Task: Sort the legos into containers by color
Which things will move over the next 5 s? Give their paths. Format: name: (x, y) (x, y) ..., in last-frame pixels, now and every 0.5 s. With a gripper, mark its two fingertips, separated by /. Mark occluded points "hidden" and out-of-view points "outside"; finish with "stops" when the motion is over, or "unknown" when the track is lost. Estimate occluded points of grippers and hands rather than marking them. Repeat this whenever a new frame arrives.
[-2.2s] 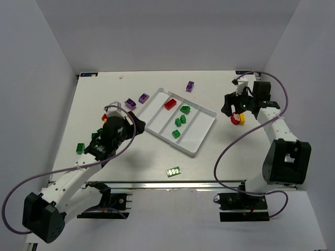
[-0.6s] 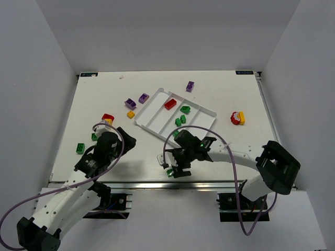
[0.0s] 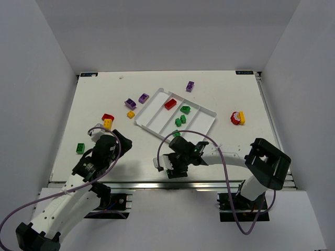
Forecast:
flat green lego plate: hidden hidden (173, 149) (185, 112) (187, 113) (188, 115) stops
robot's left gripper: (118, 150)/(130, 141) (118, 151)/(130, 141) (118, 151)/(130, 142) (119, 151)/(131, 142) (119, 151)/(131, 142) (119, 151)/(131, 142) (117, 142)/(128, 132) (101, 134)/(105, 130) (89, 139)/(96, 132) (91, 143)/(102, 135) (93, 142)/(105, 135)
robot's right gripper: (174, 176)/(171, 165) (173, 174)/(171, 168) (173, 165)/(172, 159) (183, 113)/(186, 108) (187, 109)/(190, 106) (185, 112)/(190, 109) (185, 109)/(193, 99) (189, 114)/(190, 112) (189, 118)/(190, 115) (189, 121)/(191, 118) (189, 121)/(191, 118)

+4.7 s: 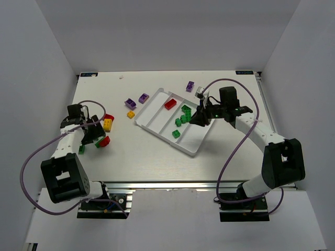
red curved lego brick: (105, 142) (105, 142) (105, 142) (106, 143) (121, 135) (141, 123) (154, 116) (157, 116) (158, 116) hidden hidden
flat green lego plate: (100, 142) (100, 142) (100, 142) (102, 144) (118, 137) (140, 127) (154, 120) (156, 120) stops
robot's left gripper: (94, 141)/(105, 135) (99, 134)/(113, 135) (98, 137)/(110, 140) (102, 141)/(111, 143) (107, 138)/(113, 139) (135, 112)/(139, 110) (152, 113)/(156, 109) (155, 116)/(159, 111) stops
robot's right gripper: (189, 121)/(191, 118) (189, 121)/(191, 118) (189, 121)/(191, 117) (189, 121)/(191, 117) (189, 121)/(191, 116) (176, 129)/(179, 125) (160, 121)/(169, 115) (158, 121)/(168, 118) (157, 120)/(166, 117) (156, 118)/(163, 115) (157, 117)/(161, 115)

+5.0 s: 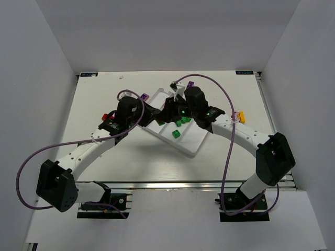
red curved lego brick: hidden hidden (164, 105) (168, 93) (168, 93) (167, 94) (167, 95) (167, 96) (168, 96) stops
flat green lego plate: (159, 120) (160, 117) (163, 111) (167, 99) (167, 98) (166, 100) (164, 101) (165, 102) (165, 101) (163, 107) (156, 114)
robot's left gripper: (157, 116)/(161, 111) (153, 114)/(159, 105) (148, 106)/(154, 99) (160, 110)/(166, 105) (165, 111)/(171, 107) (168, 109)/(174, 105) (168, 107)/(172, 105) (169, 106)/(172, 104) (170, 106)/(172, 105) (164, 118)/(166, 117) (155, 120)/(157, 119)
robot's right gripper: (157, 117)/(161, 115) (160, 114)/(164, 112) (167, 100)/(171, 99) (168, 92)/(172, 92) (167, 95)/(171, 95) (166, 98)/(170, 97) (166, 98)/(170, 98) (166, 99)/(170, 99) (167, 99)/(171, 99) (167, 101)/(171, 101) (170, 101)/(174, 101)

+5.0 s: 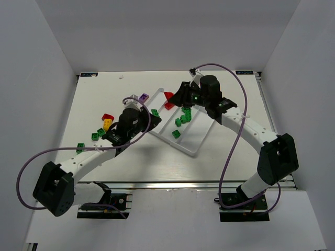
red curved lego brick: (170, 97) (168, 107) (165, 110) (166, 117) hidden hidden hidden hidden (166, 118) stops
flat green lego plate: (155, 114) (142, 119) (139, 123) (145, 123) (159, 126) (172, 128) (181, 129) stops
robot's left gripper: (159, 120)/(160, 119) (145, 125)/(147, 124) (142, 129)/(144, 127) (149, 130)/(151, 129) (169, 127)/(171, 127) (176, 129)/(180, 130) (177, 129)/(184, 130) (166, 118)/(169, 118) (139, 127)/(152, 125) (138, 131)/(151, 128) (137, 130)/(150, 126)
robot's right gripper: (169, 100)/(174, 100) (168, 111)/(172, 110) (164, 113)/(168, 112) (160, 112)/(170, 106) (196, 96)/(198, 93) (201, 109)/(205, 103) (209, 108)/(213, 102) (217, 107)/(230, 100) (232, 111)/(246, 107) (231, 120)/(245, 117) (233, 120)/(244, 117)

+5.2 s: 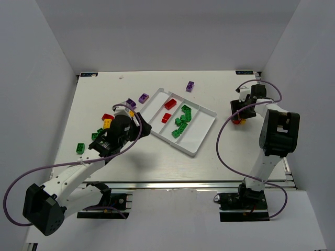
round red flower lego: (236, 118) (215, 118) (196, 120) (188, 122) (181, 124) (176, 127) (172, 131) (164, 139) (159, 146) stops
flat yellow lego plate: (242, 118) (220, 114) (199, 114) (191, 116) (182, 119) (177, 121) (173, 125) (167, 134) (163, 141) (164, 142) (165, 142)
robot's left gripper: (137, 130)/(150, 126) (141, 126)/(154, 122) (158, 124)/(169, 121) (165, 124)/(175, 123) (170, 127)/(178, 125) (173, 126)/(179, 124) (175, 126)/(179, 125) (161, 135)/(165, 138) (157, 142)/(161, 147) stops
robot's right gripper: (233, 120)/(244, 117) (230, 119)/(240, 116) (202, 121)/(206, 110) (184, 130)/(186, 118) (179, 130)/(182, 117) (176, 132)/(178, 119) (176, 133)/(178, 119) (181, 145)/(178, 128) (170, 149)/(163, 134) (167, 149)/(161, 136) (164, 145)/(161, 139)

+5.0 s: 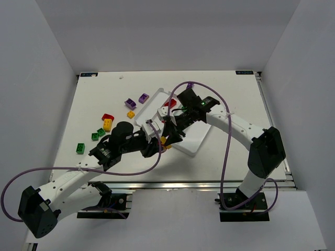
round red flower lego: (161, 146) (158, 144) (156, 130) (156, 118) (157, 116) (157, 118) (159, 123) stops
flat yellow lego plate: (165, 142) (177, 135) (191, 126) (198, 122) (203, 122) stops
robot's left gripper: (160, 141)/(163, 147) (156, 140)/(160, 146) (152, 127)/(158, 129) (149, 110)/(155, 110) (154, 113)/(160, 113) (152, 114)/(161, 114) (148, 115)/(158, 115) (122, 121)/(138, 117) (106, 124)/(123, 119) (102, 119)/(117, 117) (101, 122)/(114, 121)
robot's right gripper: (164, 145)/(161, 139) (175, 136)/(174, 131) (188, 124)/(191, 119) (194, 122)/(202, 116) (195, 115)/(206, 105) (203, 108)/(215, 99) (201, 109)/(212, 100) (194, 115)/(201, 103) (188, 122)/(192, 109) stops

